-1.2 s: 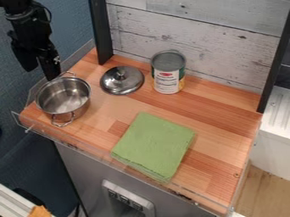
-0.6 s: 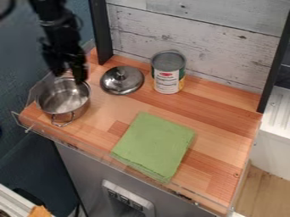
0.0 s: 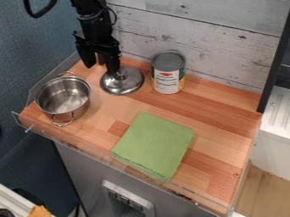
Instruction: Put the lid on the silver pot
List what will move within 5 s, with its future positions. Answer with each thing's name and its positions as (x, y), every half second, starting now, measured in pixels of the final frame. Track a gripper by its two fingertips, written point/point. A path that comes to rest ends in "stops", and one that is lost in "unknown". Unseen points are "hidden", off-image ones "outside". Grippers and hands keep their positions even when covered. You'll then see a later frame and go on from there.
silver pot lid: (122, 80) (122, 80) (122, 80) (122, 81) (116, 51) (85, 73) (65, 88) (63, 94) (60, 93) (62, 95) (62, 97)
robot gripper: (90, 67)/(113, 73) (101, 72)/(122, 79) (114, 77)/(130, 82) (117, 79)/(125, 82) (108, 49)/(116, 52) (81, 72)/(88, 75) (63, 87)/(70, 91) (60, 91)/(67, 95) (57, 90)/(65, 94) (59, 93)/(67, 97) (59, 96)/(67, 100)

